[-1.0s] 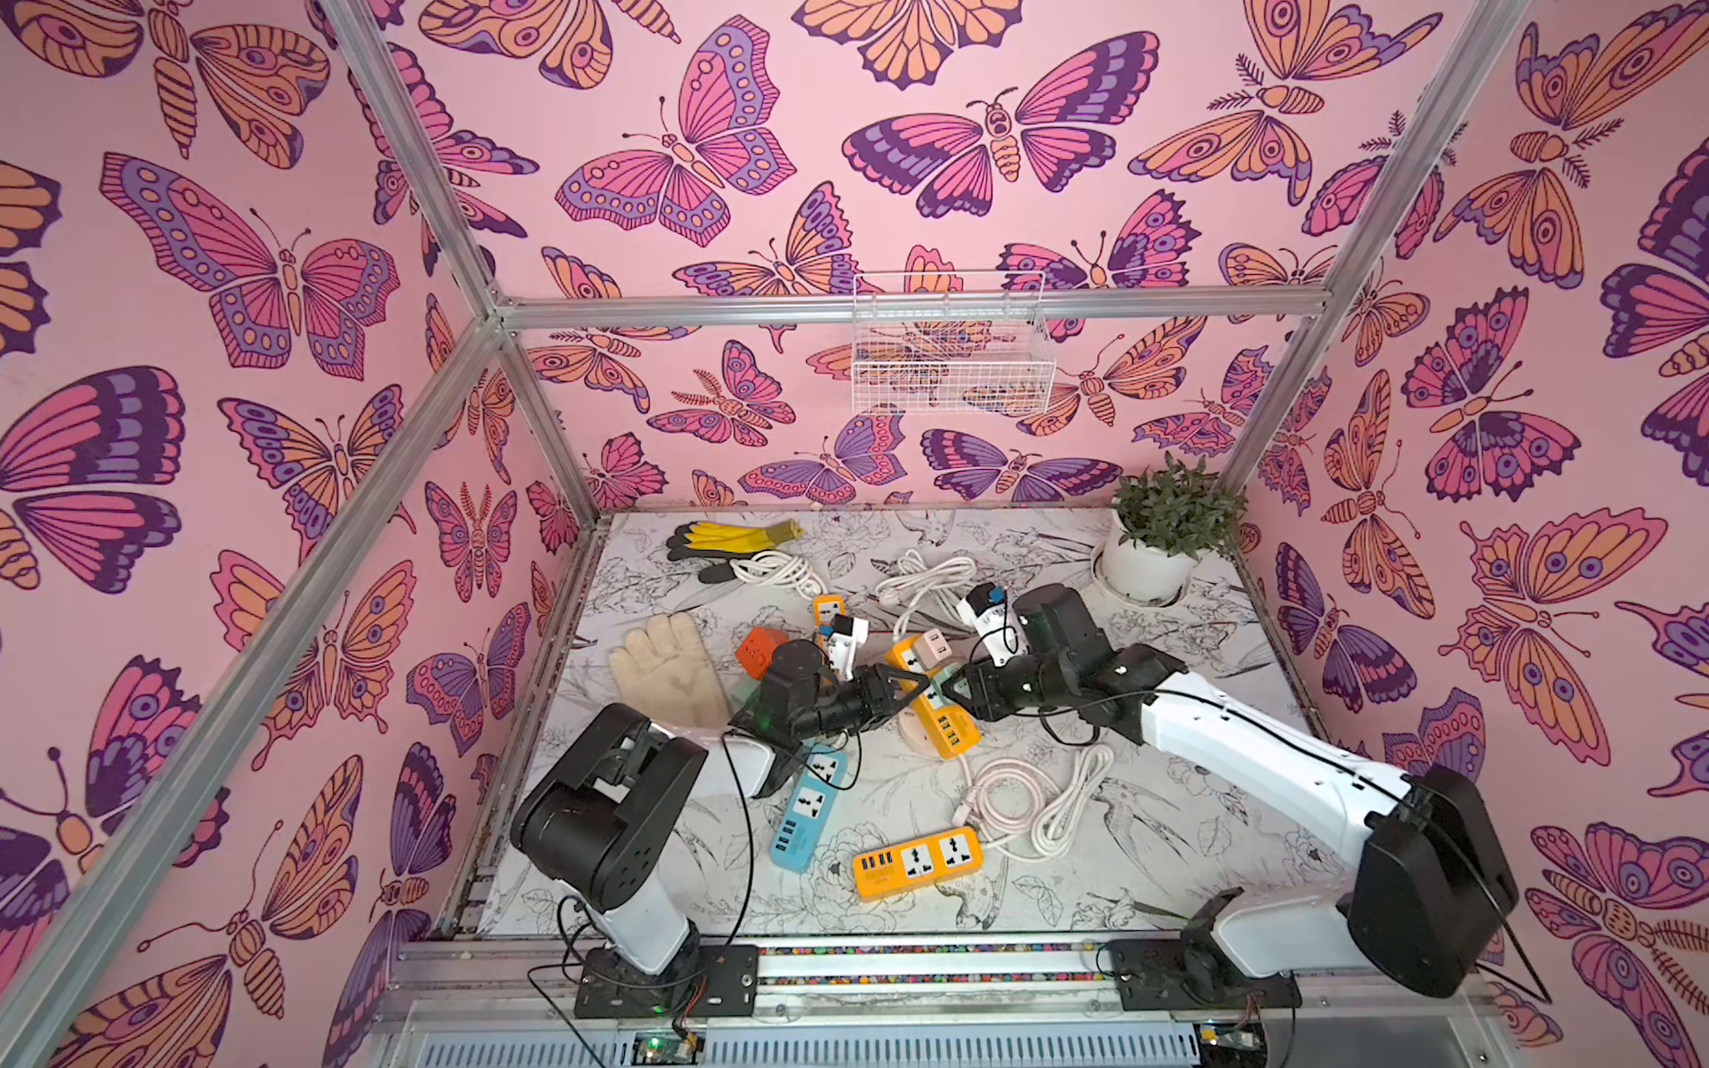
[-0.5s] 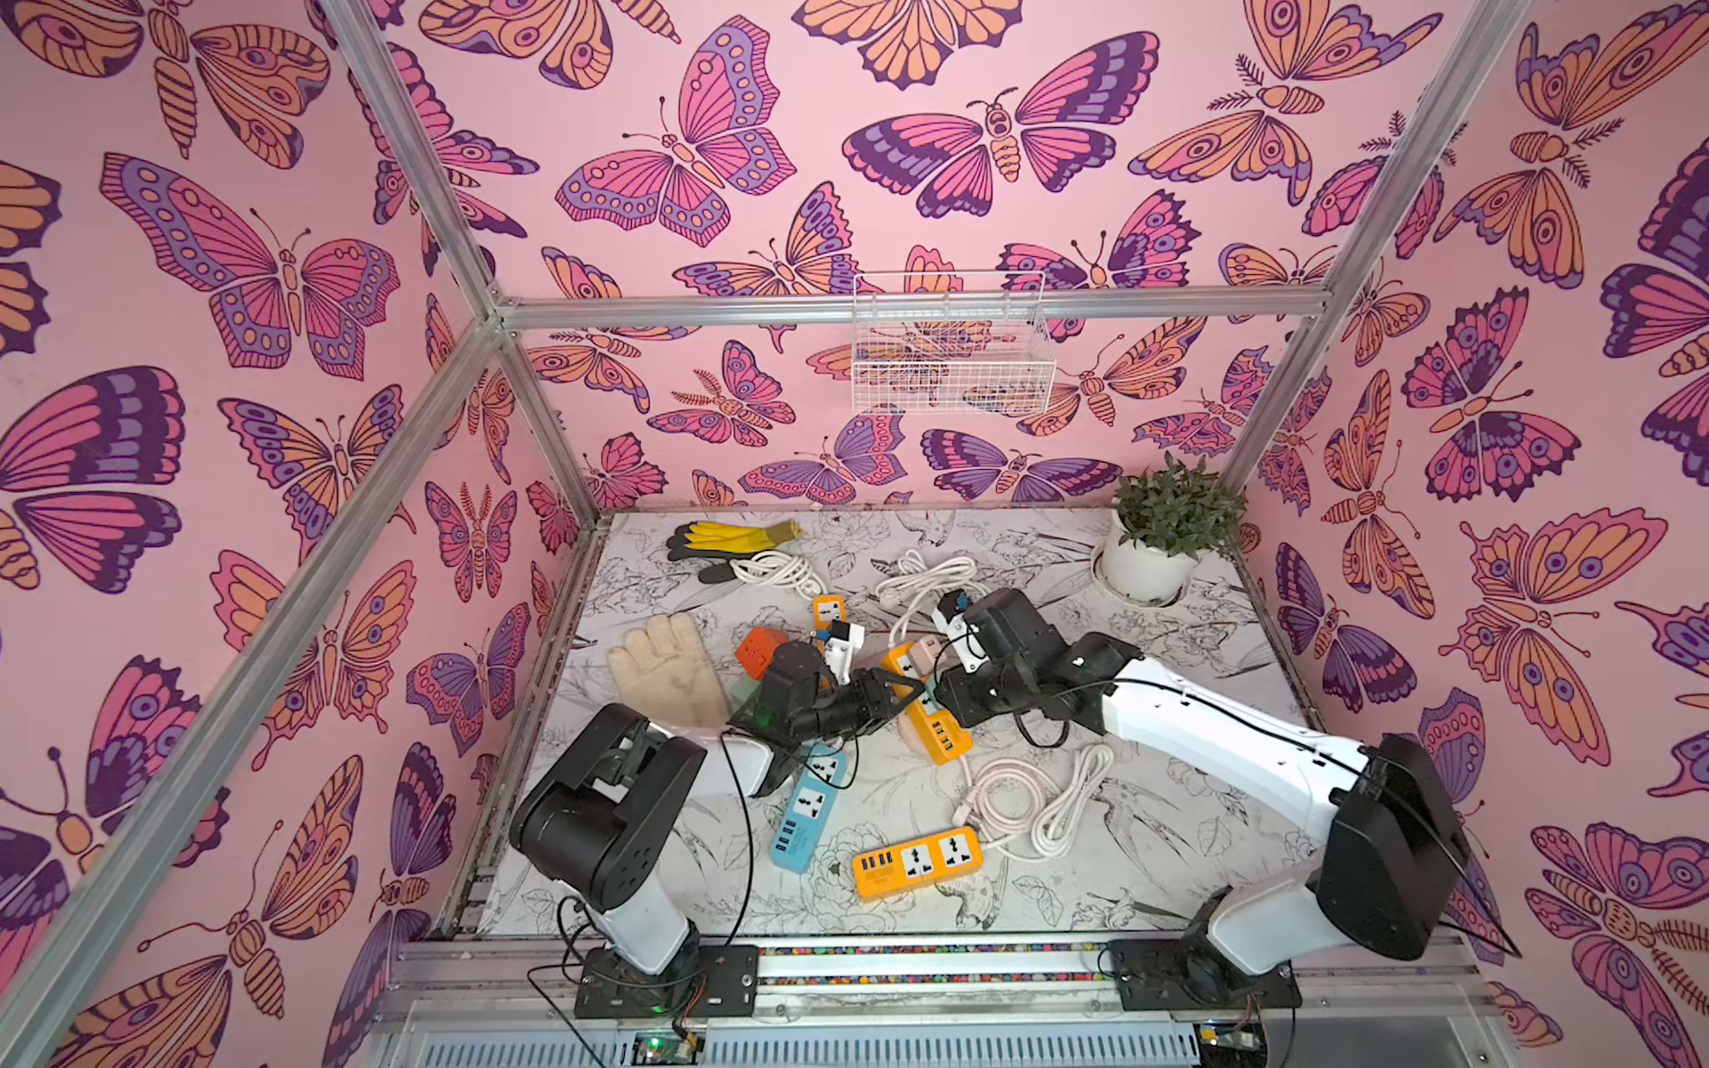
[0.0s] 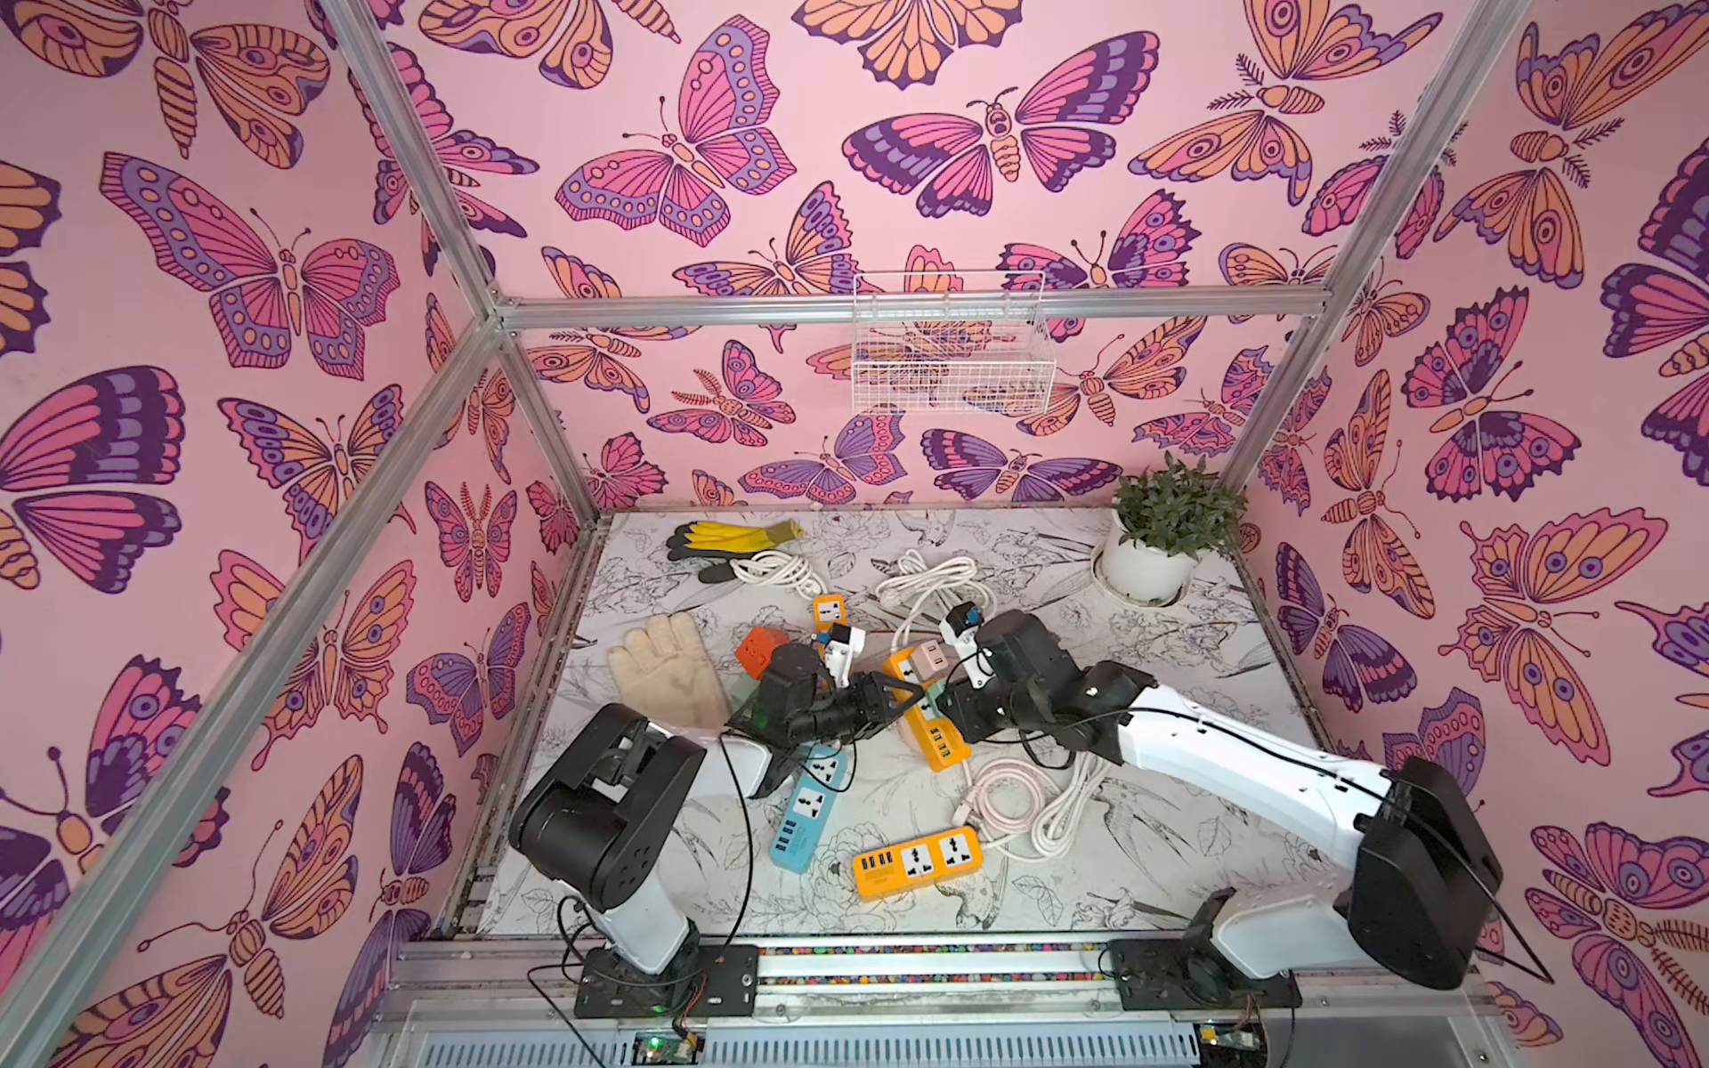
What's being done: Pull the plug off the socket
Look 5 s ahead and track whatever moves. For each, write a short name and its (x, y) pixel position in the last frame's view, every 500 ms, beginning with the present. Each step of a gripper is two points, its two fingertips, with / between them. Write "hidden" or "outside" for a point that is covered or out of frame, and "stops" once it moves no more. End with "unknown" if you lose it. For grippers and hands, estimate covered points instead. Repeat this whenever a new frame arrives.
orange power strip: (927, 708) (919, 702) (911, 696) (905, 688) (907, 672) (908, 655) (924, 670) (926, 680) (927, 687) (925, 688) (932, 672)
green plug adapter: (940, 692) (959, 697) (978, 703) (999, 706) (1027, 696) (1055, 686) stops
pink plug adapter: (929, 659) (921, 653) (912, 646) (905, 637) (907, 619) (908, 602) (929, 622) (934, 632) (938, 640) (951, 643) (985, 657)
robot's left gripper: (913, 701)/(923, 693) (917, 702)/(927, 694) (909, 694)/(918, 686) (880, 673)/(889, 664) (849, 621)/(856, 611) (886, 638)/(894, 630) (910, 661)/(919, 655) (914, 673)/(925, 668) stops
robot's right gripper: (937, 704)/(954, 697) (947, 705)/(962, 699) (952, 683)/(968, 680) (1002, 697)/(1015, 694) (1002, 693)/(1015, 699) (1051, 669)/(1077, 691) (1001, 636)/(1032, 632) (931, 635)/(968, 630) (926, 646)/(943, 645) (926, 640)/(944, 638) (971, 650)/(987, 651)

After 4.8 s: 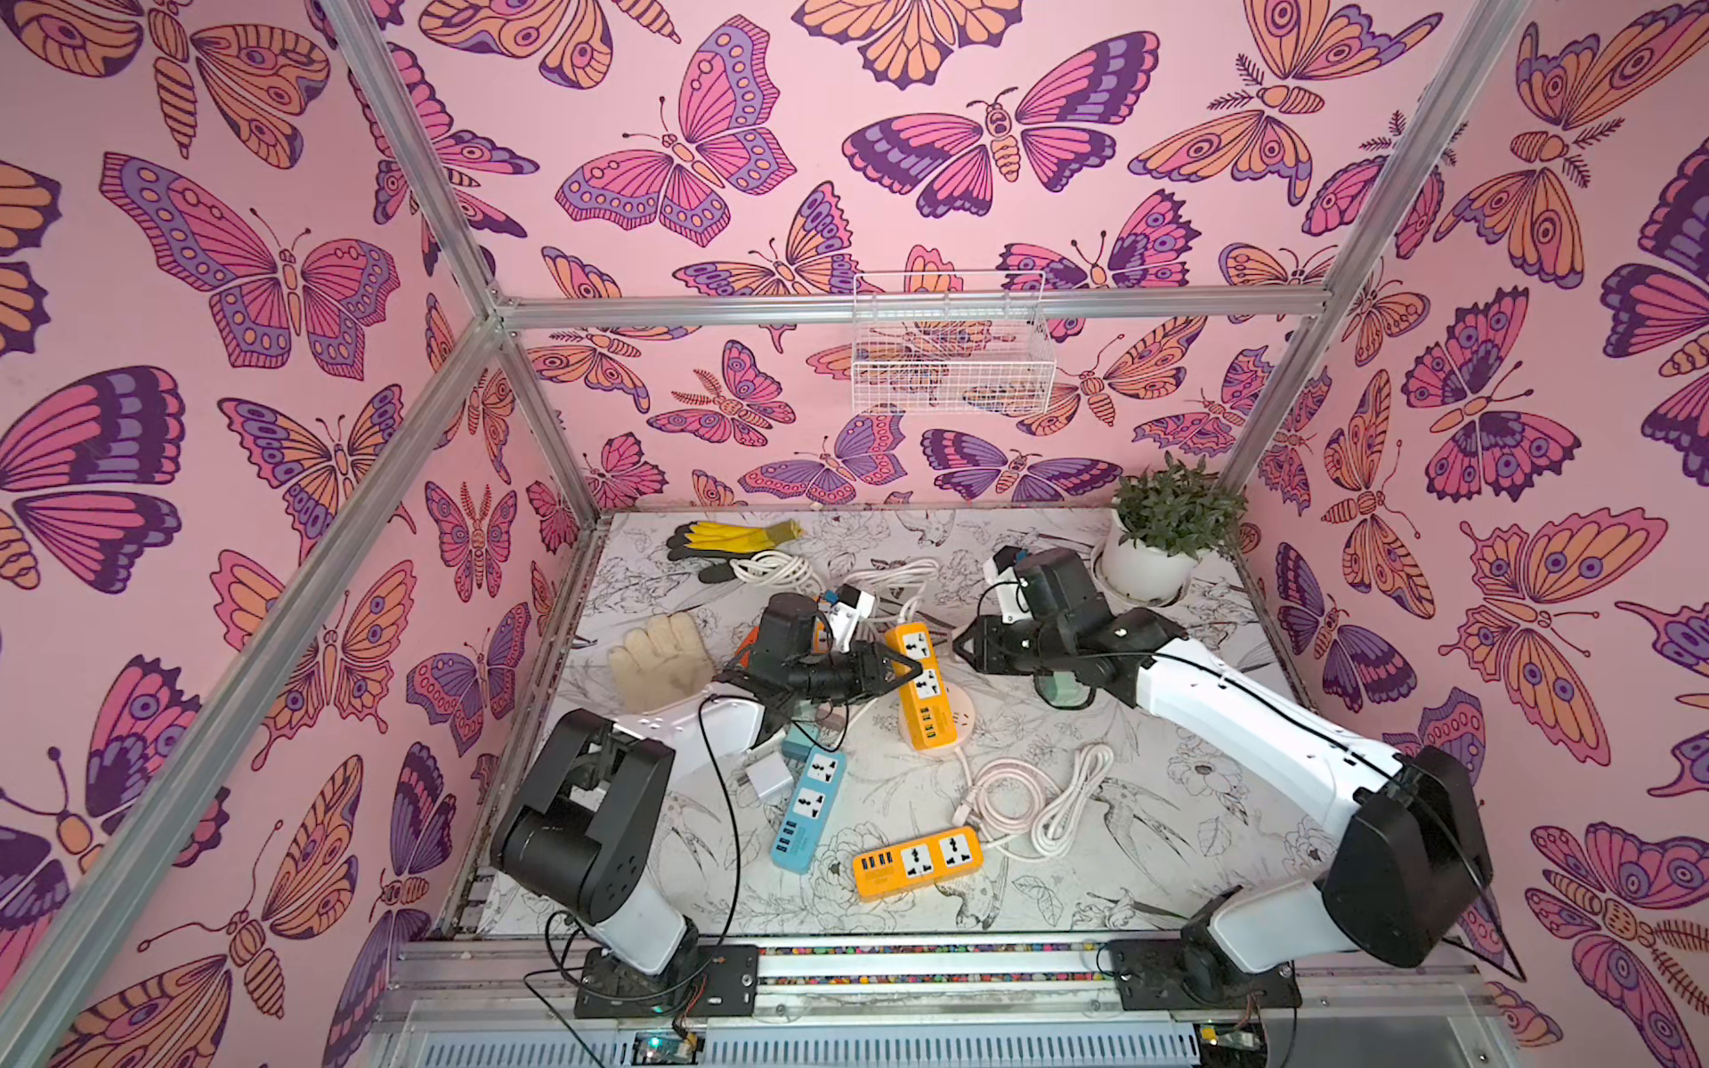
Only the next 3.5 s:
orange power strip: (921, 686) (949, 651) (977, 616) (989, 611) (1016, 620) stops
pink plug adapter: (967, 643) (1012, 676) (1056, 709) (1065, 720) stops
robot's left gripper: (910, 675)/(922, 670) (924, 639)/(935, 632) (970, 604)/(983, 596) (982, 608)/(997, 600) (945, 621)/(983, 617) (805, 633)/(865, 647) (650, 672)/(721, 659) (662, 671)/(728, 665)
robot's right gripper: (954, 646)/(971, 647) (1045, 690)/(1058, 699) (1043, 708)/(1058, 720) (1065, 677)/(1106, 697) (1101, 682)/(1156, 694) (1150, 667)/(1215, 690) (1131, 662)/(1198, 676) (1129, 645)/(1194, 655)

